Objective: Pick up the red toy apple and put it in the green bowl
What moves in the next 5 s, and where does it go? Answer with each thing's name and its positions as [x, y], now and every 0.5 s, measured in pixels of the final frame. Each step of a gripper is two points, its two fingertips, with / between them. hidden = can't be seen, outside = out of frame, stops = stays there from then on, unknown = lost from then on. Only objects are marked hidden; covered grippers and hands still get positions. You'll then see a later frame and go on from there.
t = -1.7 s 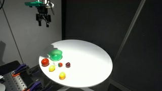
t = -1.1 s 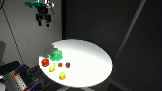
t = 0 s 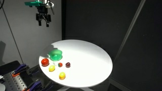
gripper: [47, 27]/[40, 26] [47, 26]/[40, 26] [46, 26]/[39, 25] [43, 30]/[37, 29] [42, 37]/[35, 35] [42, 43]/[36, 40] [43, 47]/[37, 44] [43, 48]/[37, 45] [43, 48]/[37, 45] [43, 49]/[38, 46] [45, 52]/[39, 49]

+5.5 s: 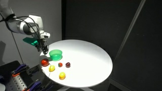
red toy apple: [45, 62] [45, 62] [45, 62] [45, 62] [45, 62] [45, 62] [45, 62] [44, 61] [43, 57] [44, 53] [45, 52]
gripper: [45, 55]/[39, 52] [46, 59]/[40, 55] [46, 61]/[41, 57] [46, 62]/[41, 59] [47, 63]/[42, 59] [48, 64]/[43, 61] [47, 64]/[43, 61] [46, 63]/[42, 60] [45, 58]/[40, 56] [46, 54]/[41, 52] [48, 53]/[44, 51]

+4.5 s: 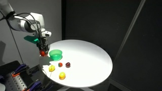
red toy apple: [44, 53] [45, 52] [46, 51] [46, 51] [48, 50] [50, 48] [52, 48] [53, 49] [54, 51] [54, 53] [55, 54]
gripper: [46, 54]/[41, 52] [48, 53]/[43, 51] [49, 52]/[44, 50] [49, 52]/[44, 50] [50, 52]/[45, 49] [52, 50]/[47, 48] [54, 49]/[50, 47] [55, 50]/[51, 48] [56, 52]/[51, 50] [56, 54]/[52, 52] [57, 55]/[52, 52]

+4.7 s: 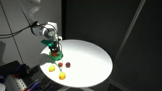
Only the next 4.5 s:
gripper: [56, 55]/[52, 53] [57, 55]/[52, 52] [58, 54]/[52, 52] [57, 53]/[52, 50] [56, 52]/[51, 49] [54, 51]/[49, 48] [52, 50]/[48, 47] [51, 47]/[46, 43] [49, 44]/[44, 40] [48, 42]/[43, 39]

